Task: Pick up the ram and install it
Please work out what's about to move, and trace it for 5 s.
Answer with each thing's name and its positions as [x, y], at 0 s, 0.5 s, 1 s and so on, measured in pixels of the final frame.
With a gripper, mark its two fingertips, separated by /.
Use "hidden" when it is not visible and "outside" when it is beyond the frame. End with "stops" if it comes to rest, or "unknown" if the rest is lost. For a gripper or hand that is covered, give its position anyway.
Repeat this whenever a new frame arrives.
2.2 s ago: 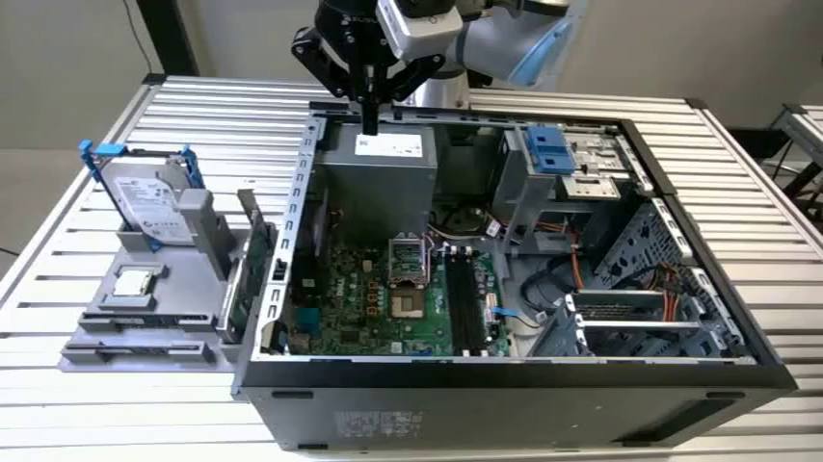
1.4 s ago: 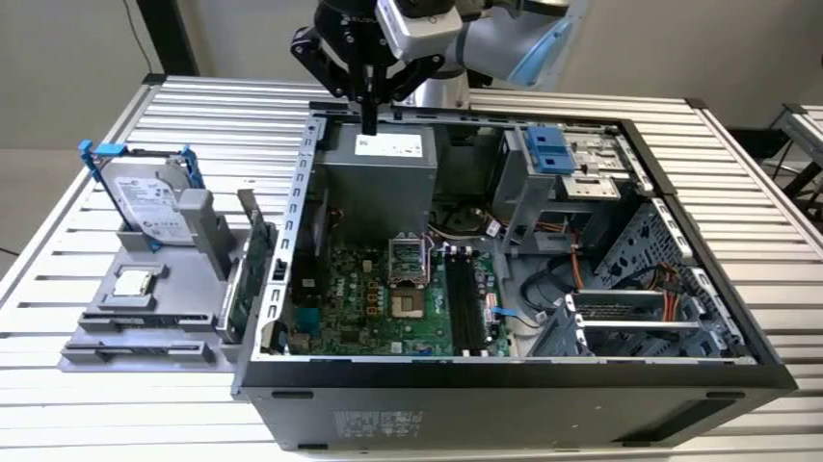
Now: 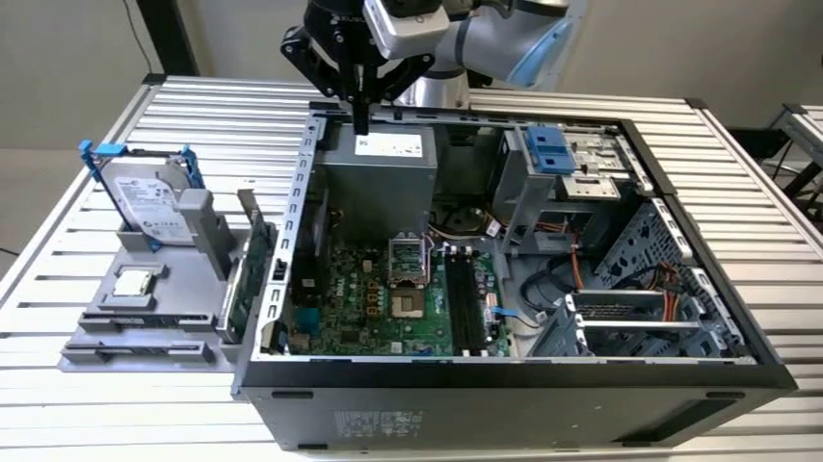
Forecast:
gripper: [362, 130]/[362, 130] [359, 130]/[359, 130] [356, 130]/[356, 130] [354, 130]/[354, 130] [351, 130]/[351, 130] [350, 130]/[350, 130] [348, 130]/[348, 130] [345, 130]/[345, 130] stops

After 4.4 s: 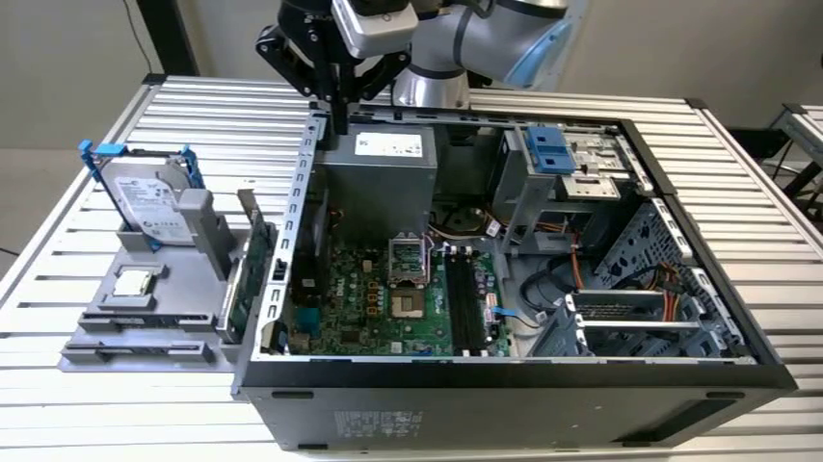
gripper: [342, 129]/[342, 129] [340, 129]/[340, 129] [338, 129]/[338, 129] [336, 129]/[336, 129] [333, 129]/[333, 129] [330, 129]/[330, 129] [325, 129]/[325, 129] [319, 129]/[319, 129] [313, 129]/[313, 129] [304, 128]/[304, 128] [295, 128]/[295, 128]

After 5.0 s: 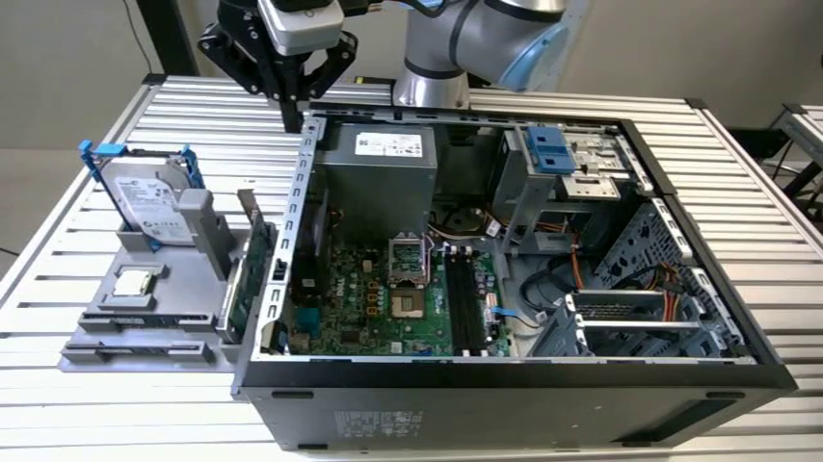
gripper: [295, 128]/[295, 128] [287, 128]/[287, 128] [280, 128]/[280, 128] [274, 128]/[274, 128] [265, 127]/[265, 127] [256, 127]/[256, 127] [246, 127]/[246, 127] [234, 127]/[234, 127] [225, 126]/[225, 126] [216, 126]/[216, 126] [208, 126]/[208, 126]

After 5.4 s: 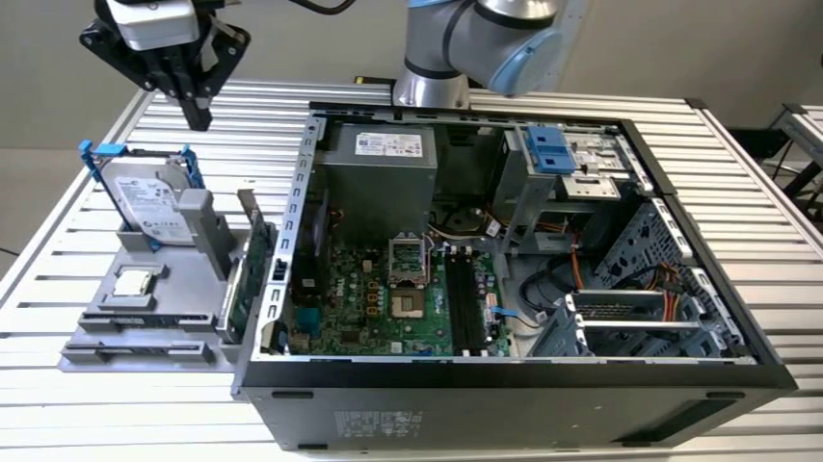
gripper: [201, 126]/[201, 126] [195, 125]/[195, 125] [187, 125]/[187, 125] [179, 125]/[179, 125] [171, 125]/[171, 125] [163, 125]/[163, 125] [152, 124]/[152, 124] [140, 124]/[140, 124] [128, 124]/[128, 124] [118, 124]/[118, 124] [109, 125]/[109, 125]

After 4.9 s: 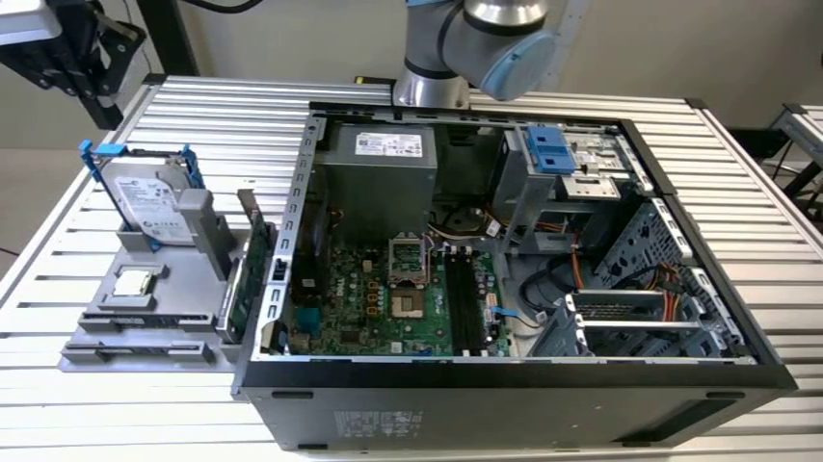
gripper: [110, 124]/[110, 124] [104, 125]/[104, 125] [99, 124]/[99, 124] [95, 124]/[95, 124] [94, 124]/[94, 124] [94, 125]/[94, 125] [92, 128]/[92, 128] [89, 132]/[89, 132] [87, 136]/[87, 136] [84, 141]/[84, 141] [80, 148]/[80, 148]

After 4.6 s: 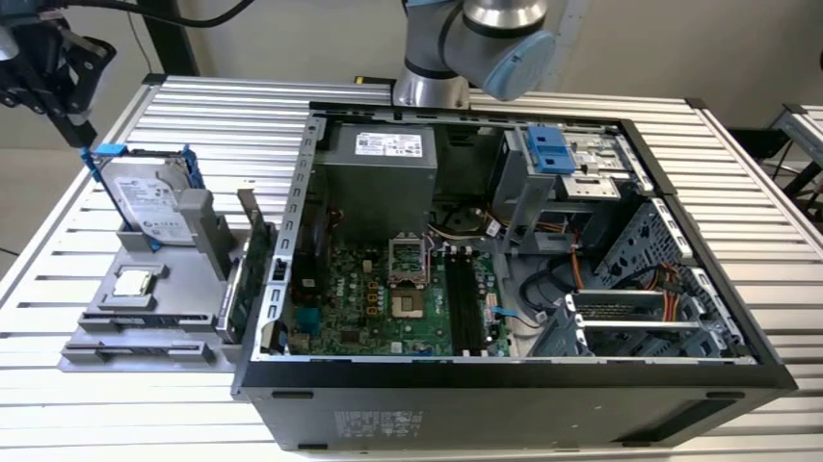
gripper: [83, 143]/[83, 143] [79, 149]/[79, 149] [74, 157]/[74, 157] [68, 166]/[68, 166] [63, 174]/[63, 174] [60, 179]/[60, 179] [57, 183]/[57, 183] [51, 192]/[51, 192] [46, 200]/[46, 200] [40, 208]/[40, 208] [35, 216]/[35, 216]

